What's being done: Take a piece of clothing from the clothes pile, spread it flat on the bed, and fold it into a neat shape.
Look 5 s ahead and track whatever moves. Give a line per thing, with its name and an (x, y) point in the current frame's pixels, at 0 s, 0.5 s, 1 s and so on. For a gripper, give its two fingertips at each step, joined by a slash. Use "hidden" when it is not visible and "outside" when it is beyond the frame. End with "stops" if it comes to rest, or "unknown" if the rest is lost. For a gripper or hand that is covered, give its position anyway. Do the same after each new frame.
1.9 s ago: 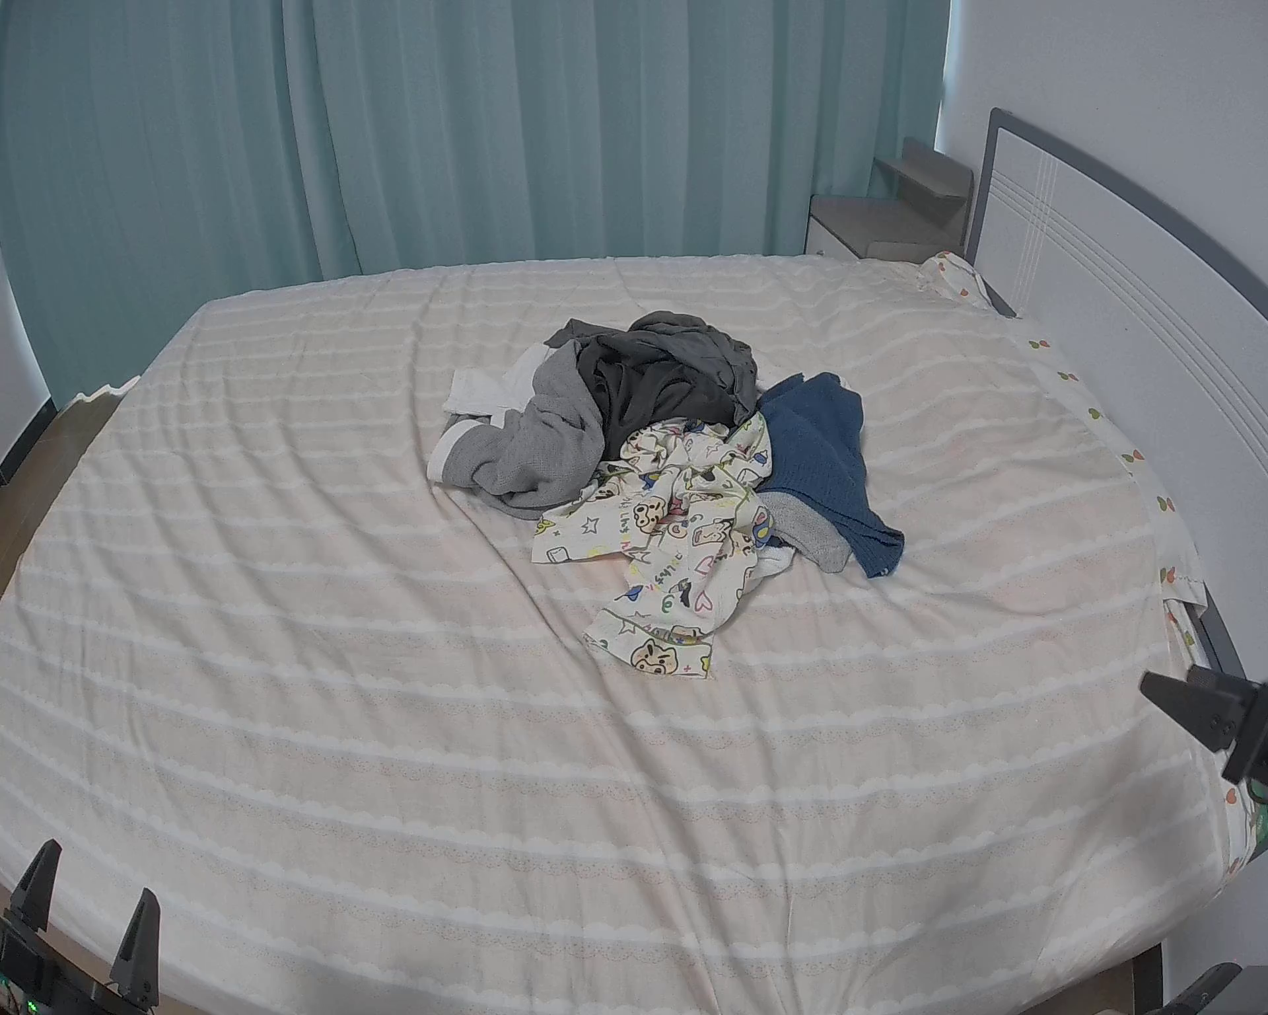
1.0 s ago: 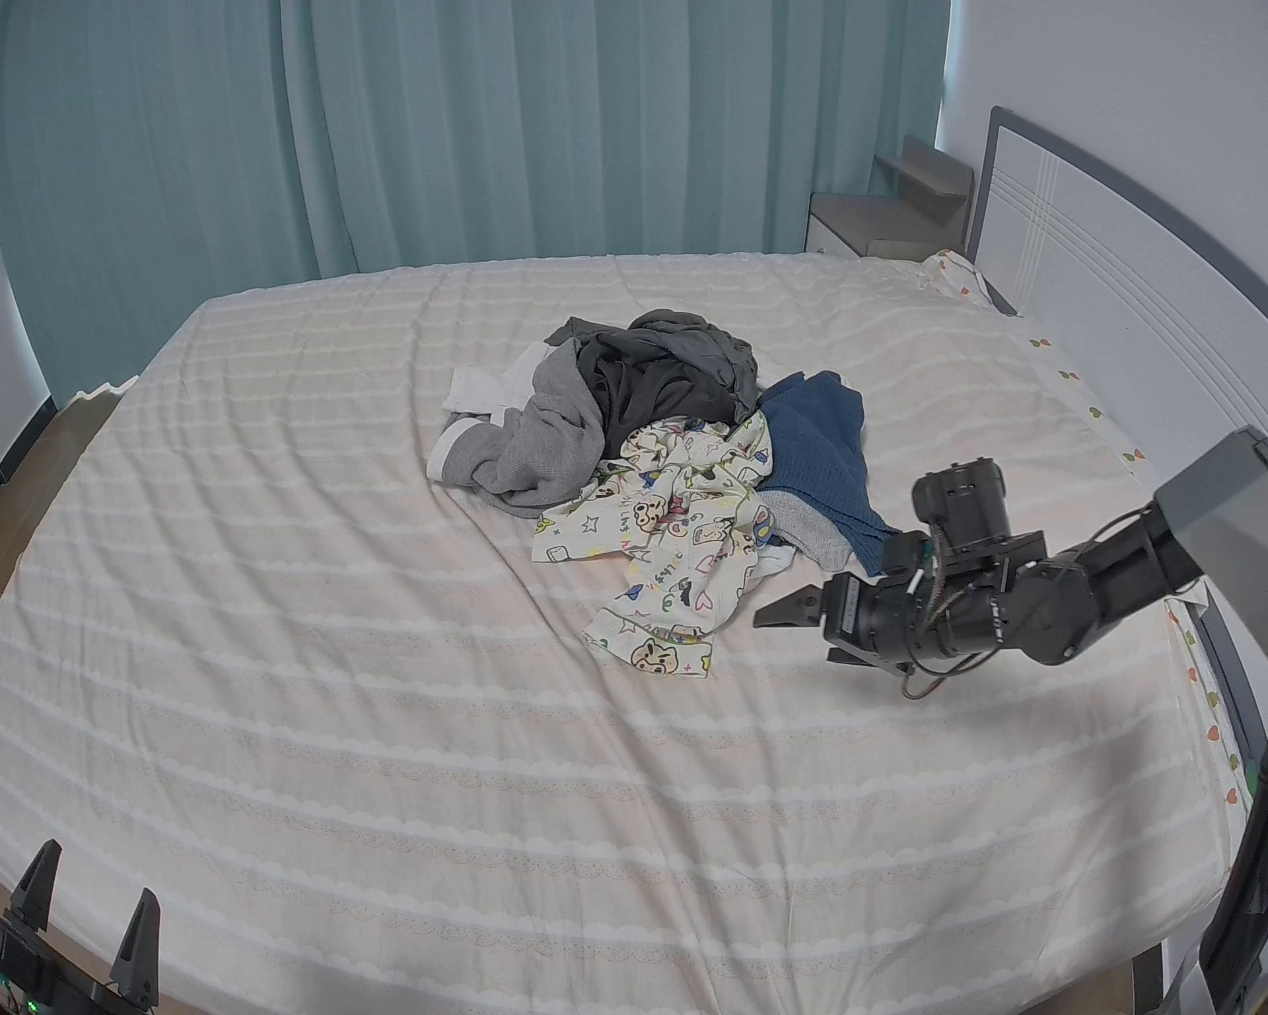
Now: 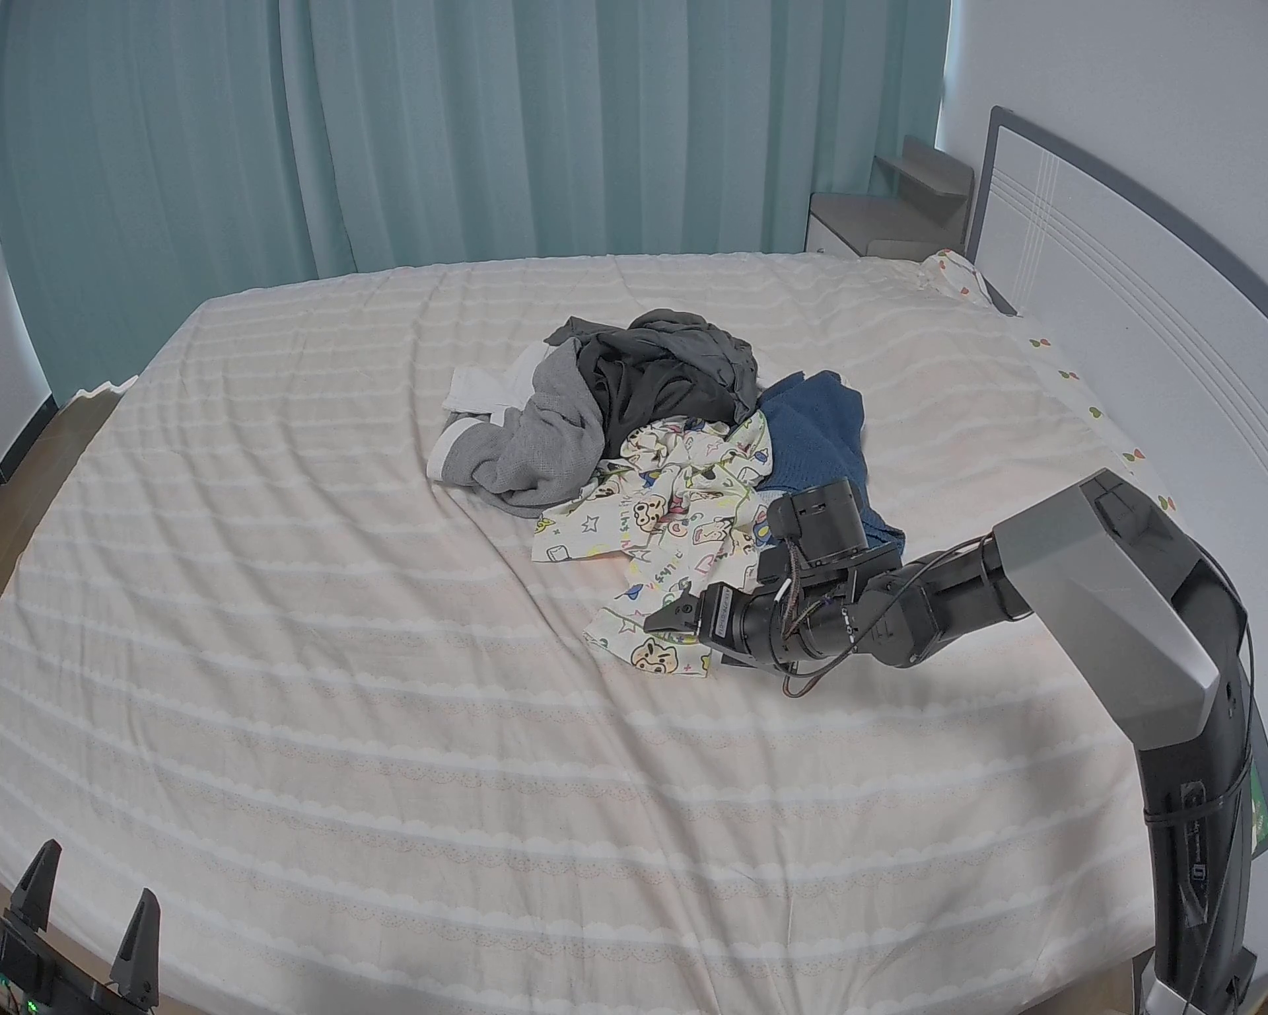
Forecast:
white cartoon-print shirt: (672, 531) (672, 531) (672, 531) (672, 530) (674, 534) (680, 544) (685, 553) stops
robot's right gripper: (646, 614)/(720, 646) (640, 611)/(713, 642) (635, 620)/(708, 649) (674, 661)/(679, 663) (681, 621)/(685, 623) (741, 703)/(747, 705) (803, 826)/(809, 827) (757, 675)/(825, 689) (713, 623)/(787, 630) (711, 625)/(754, 628) (739, 669)/(743, 669)

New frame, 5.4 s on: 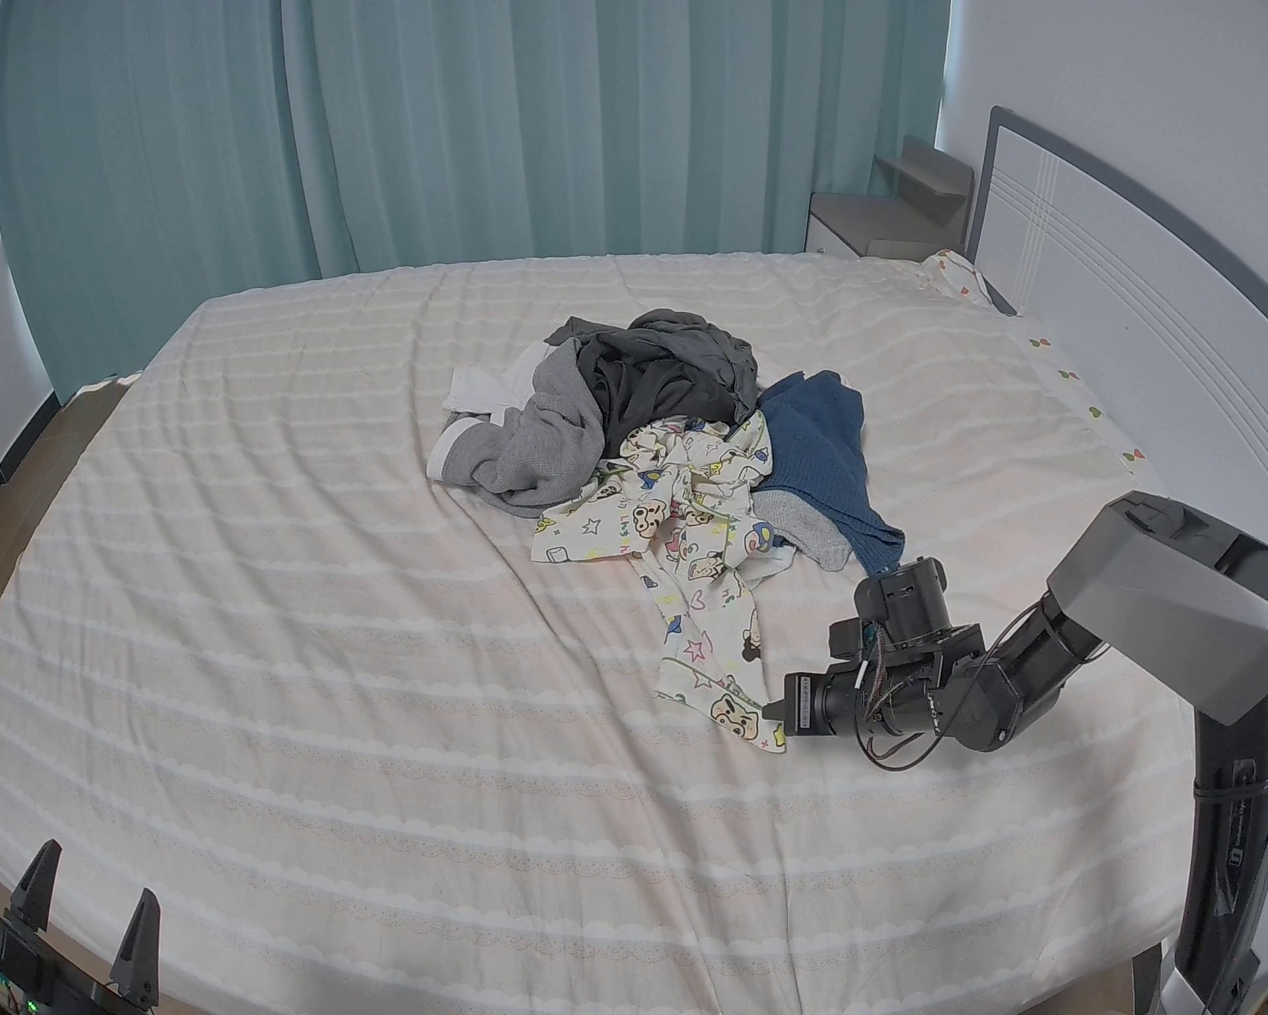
white cartoon-print shirt: (685, 557) (685, 557) (685, 558) (685, 560) (685, 562) (684, 552) (688, 559) (702, 576) (726, 607) (780, 687) (838, 760)
robot's left gripper: (56, 851)/(145, 899) (56, 851)/(145, 899) (56, 851)/(145, 899) (56, 851)/(145, 899) (56, 851)/(145, 899) (56, 851)/(145, 899) (56, 851)/(145, 899) (56, 851)/(145, 899) (56, 851)/(145, 899) (58, 851)/(147, 900) (35, 808)/(135, 941)
robot's right gripper: (762, 701)/(766, 701) (738, 630)/(770, 634) (701, 601)/(773, 611) (687, 588)/(760, 602) (692, 660)/(765, 676) (701, 540)/(704, 541) (722, 589)/(725, 589) (752, 655)/(755, 655) (815, 651)/(817, 651) (916, 657)/(917, 656) (1030, 709)/(1028, 706)

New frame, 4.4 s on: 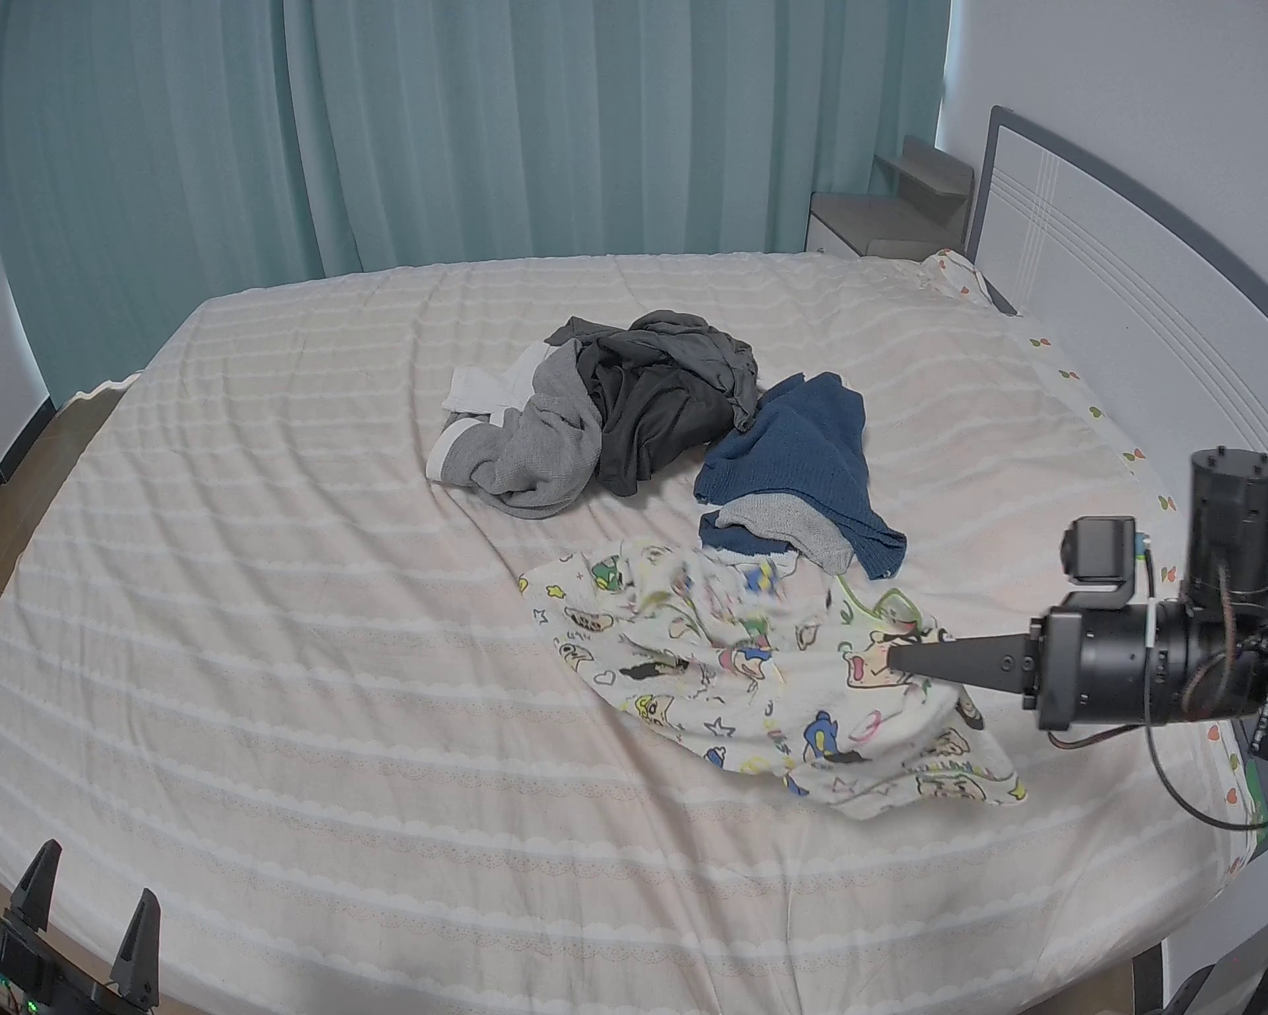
white cartoon-print shirt: (769, 672) (827, 746) (826, 729) (785, 652) (757, 593) (787, 529) (778, 528) (807, 540) (836, 553) (869, 603) (789, 540)
robot's left gripper: (56, 851)/(145, 899) (38, 819)/(134, 916) (189, 823)/(270, 985) (432, 882)/outside (513, 814)/(572, 928) (564, 816)/(635, 908) (563, 814)/(649, 883) (579, 781)/(674, 836) (595, 806)/(600, 808) (473, 696)/(479, 698) (346, 404)/(351, 404)
robot's right gripper: (892, 641)/(894, 641) (1016, 707)/(1015, 705) (1068, 670)/(1063, 666) (851, 347)/(849, 350) (740, 230)/(742, 236) (802, 52)/(801, 62) (768, 62)/(768, 73) (780, 54)/(780, 65) (903, 134)/(902, 142) (1046, 283)/(1046, 286) (1092, 316)/(1092, 319)

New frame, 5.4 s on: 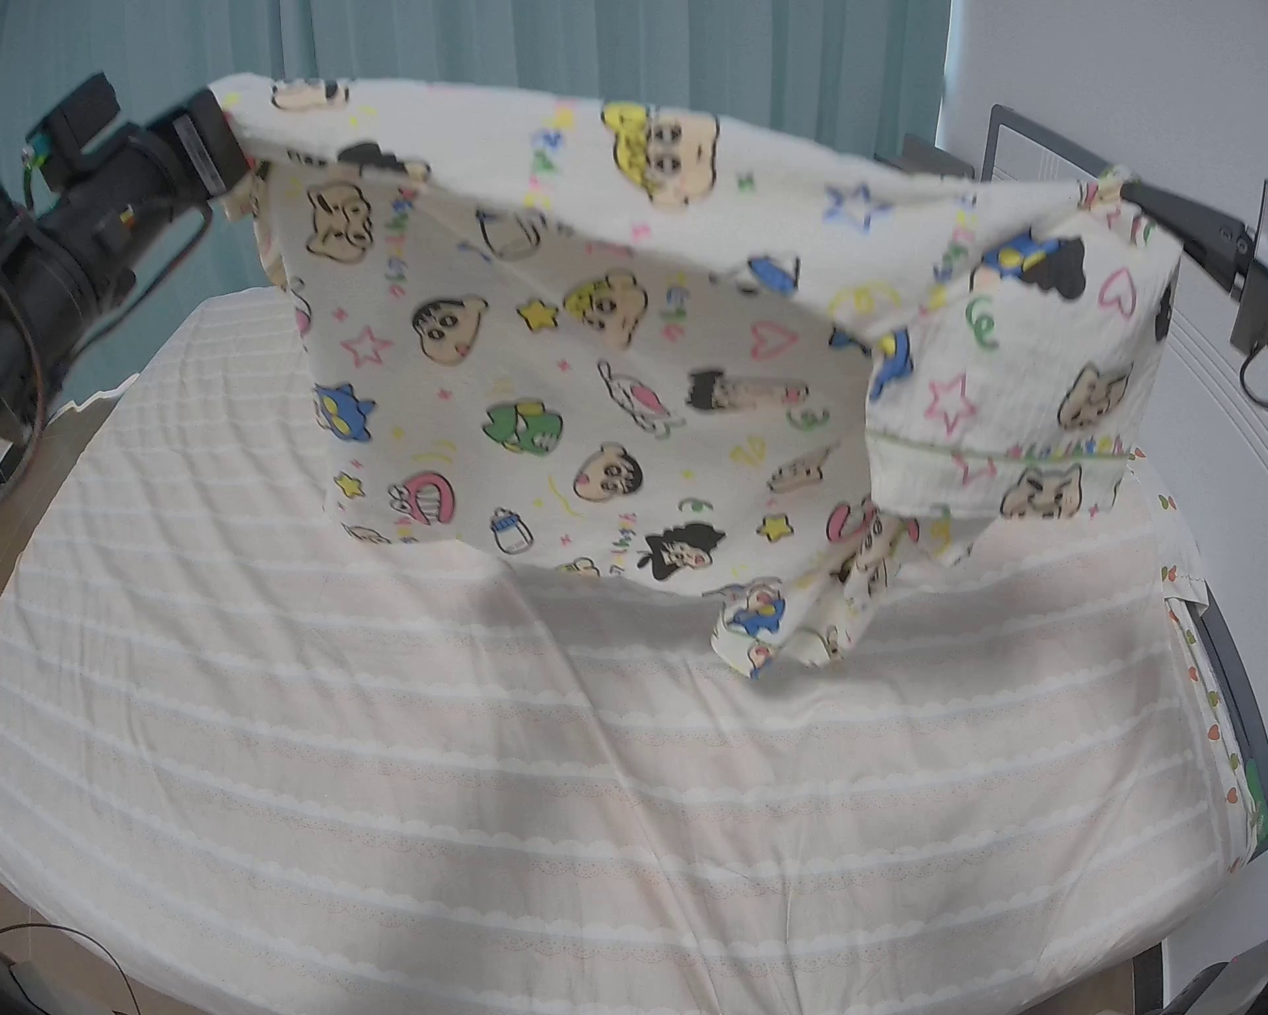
white cartoon-print shirt: (693, 347) (671, 451) (648, 554) (639, 570) (635, 584) (632, 583) (629, 578) (625, 577) (628, 569) (626, 590) (624, 611)
robot's left gripper: (220, 77)/(225, 74) (178, 200)/(183, 199) (135, 376)/(140, 376) (127, 401)/(132, 401) (119, 418)/(123, 418) (106, 426)/(110, 427) (98, 425)/(102, 425) (93, 425)/(97, 425) (82, 421)/(86, 421) (80, 428)/(83, 428) (76, 429)/(80, 429)
robot's right gripper: (1131, 163)/(1131, 167) (1125, 202)/(1125, 205) (1137, 348)/(1137, 351) stops

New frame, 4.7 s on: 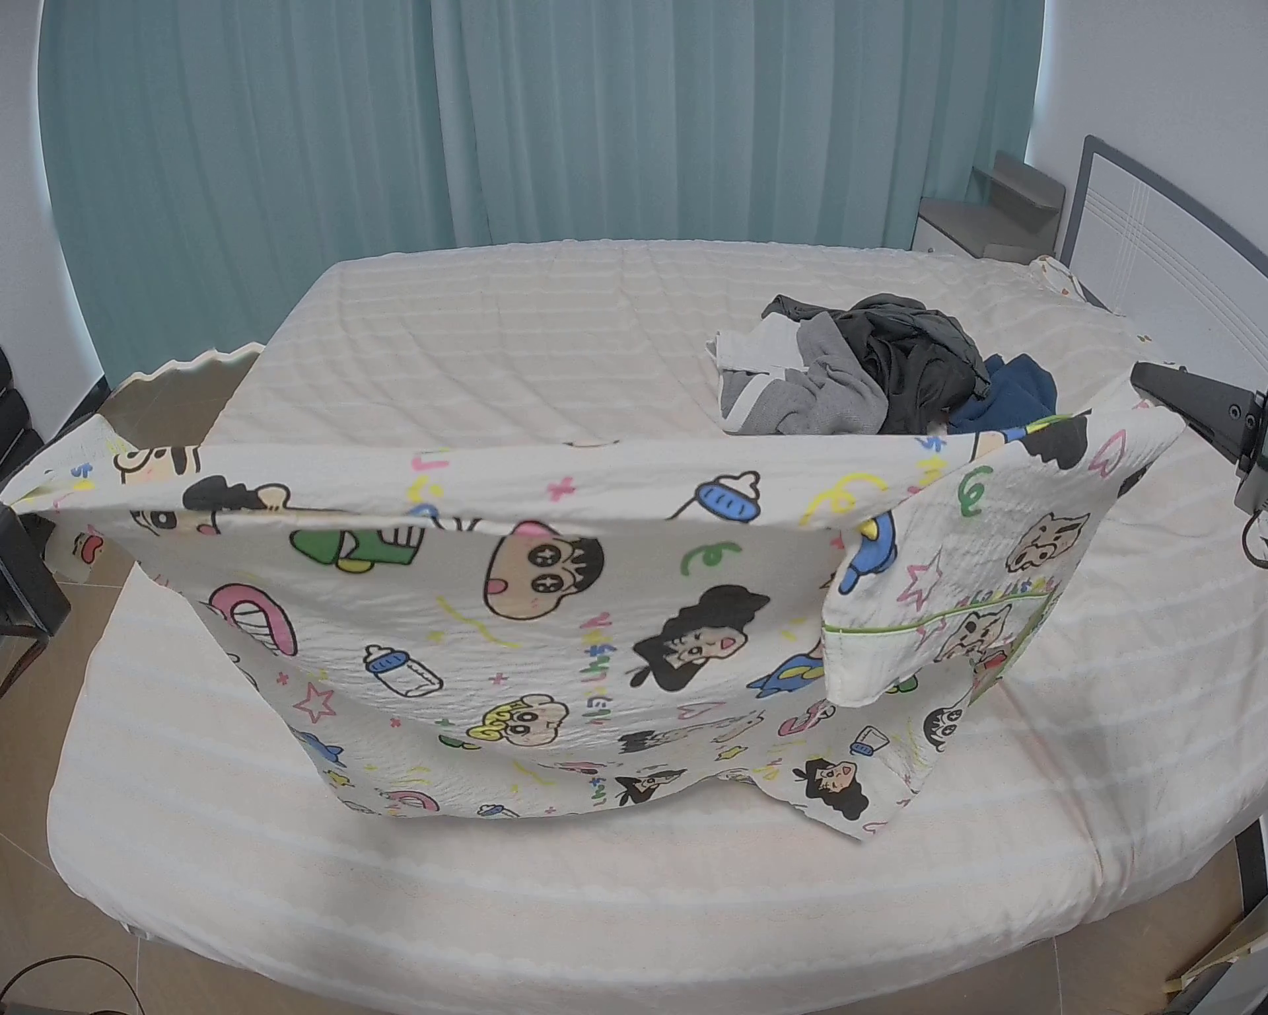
white cartoon-print shirt: (624, 605) (624, 615) (620, 597) (617, 580) (632, 421) (651, 346) (672, 490) (663, 656) (615, 754) (617, 794) (616, 824)
robot's left gripper: (78, 429)/(82, 429) (77, 432)/(80, 432) (69, 431)/(72, 431) (92, 393)/(96, 392) (170, 159)/(174, 157) (265, 172)/(270, 170) (302, 416)/(307, 416) (280, 676)/(285, 677) (290, 822)/(295, 823) (309, 912)/(313, 913) (316, 962)/(320, 964)
robot's right gripper: (1143, 353)/(1144, 356) (1133, 354)/(1133, 357) (1129, 350)/(1129, 352) (1108, 323)/(1109, 326) (1040, 112)/(1042, 115) (962, 94)/(964, 97) (947, 335)/(949, 337) (1001, 622)/(1003, 622) (984, 797)/(986, 796) (968, 889)/(970, 888) (961, 953)/(963, 951)

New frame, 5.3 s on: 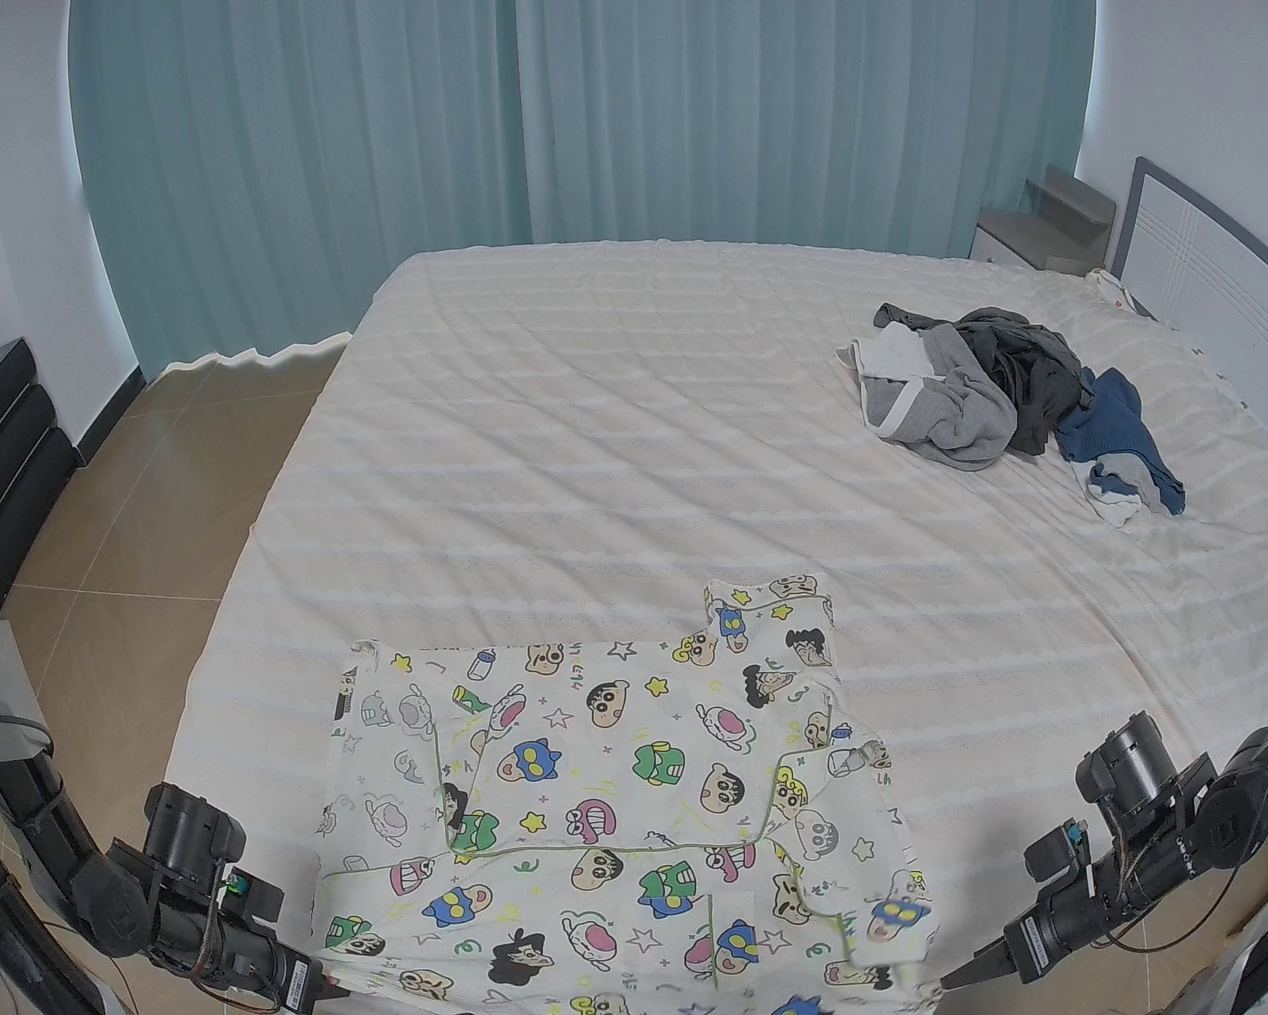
robot's left gripper: (303, 968)/(345, 988) (279, 930)/(362, 965) (220, 766)/(299, 782) (279, 596)/(353, 605) (398, 669)/(475, 679) (414, 720)/(490, 729) (449, 739)/(492, 744) (435, 751)/(439, 752) (332, 774)/(335, 775) (314, 821)/(318, 822) (323, 844)/(326, 844)
robot's right gripper: (943, 971)/(973, 950) (918, 965)/(981, 921) (903, 883)/(968, 853) (901, 848)/(966, 826) (927, 870)/(989, 840) (925, 876)/(986, 842) (925, 878)/(986, 845) (928, 884)/(989, 850) stops

